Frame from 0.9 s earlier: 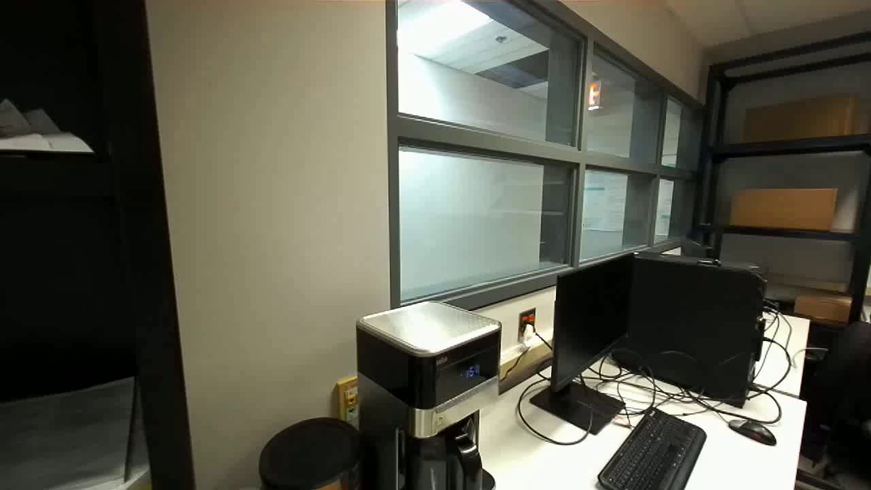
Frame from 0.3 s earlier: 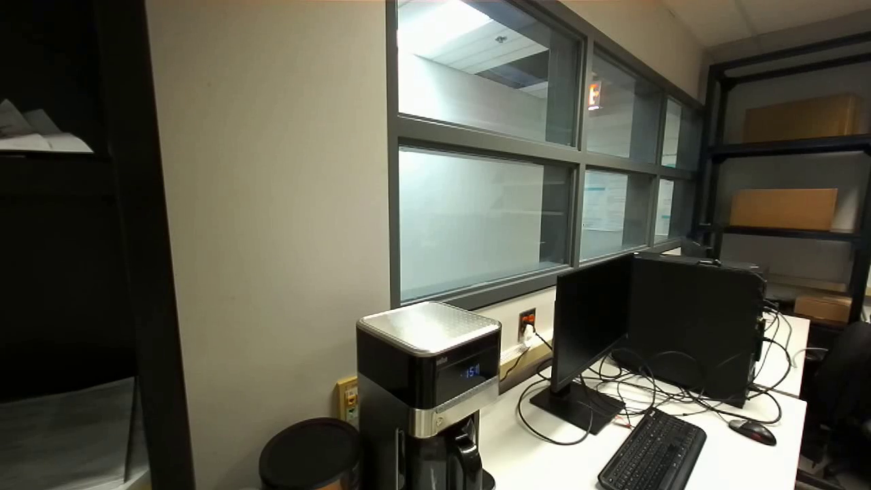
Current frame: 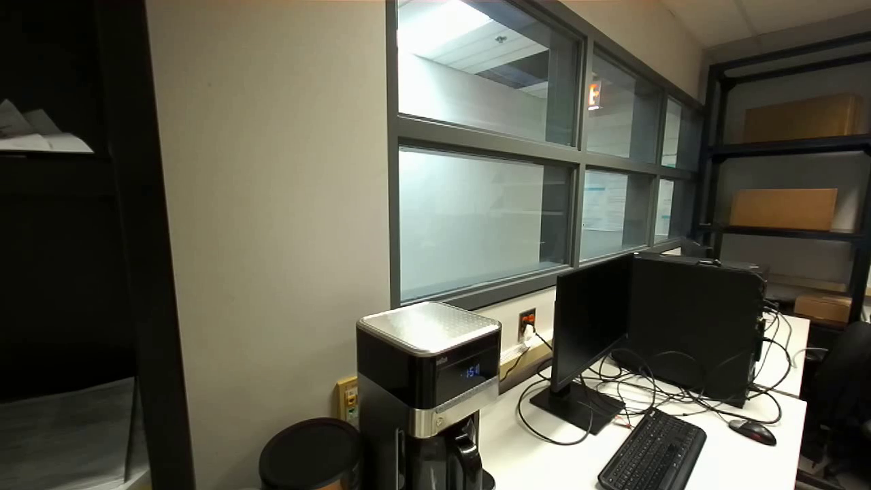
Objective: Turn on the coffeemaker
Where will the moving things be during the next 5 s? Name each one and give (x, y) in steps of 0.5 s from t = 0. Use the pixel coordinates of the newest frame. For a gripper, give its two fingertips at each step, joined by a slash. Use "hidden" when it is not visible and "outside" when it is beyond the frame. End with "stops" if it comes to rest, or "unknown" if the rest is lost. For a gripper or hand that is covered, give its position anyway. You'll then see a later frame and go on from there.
gripper: outside outside (776, 382)/(795, 412) (678, 403)/(682, 439) (585, 417)/(581, 437) (513, 427)/(513, 428) (478, 431)/(477, 432) (459, 426)/(459, 426) (450, 425)/(450, 425) stops

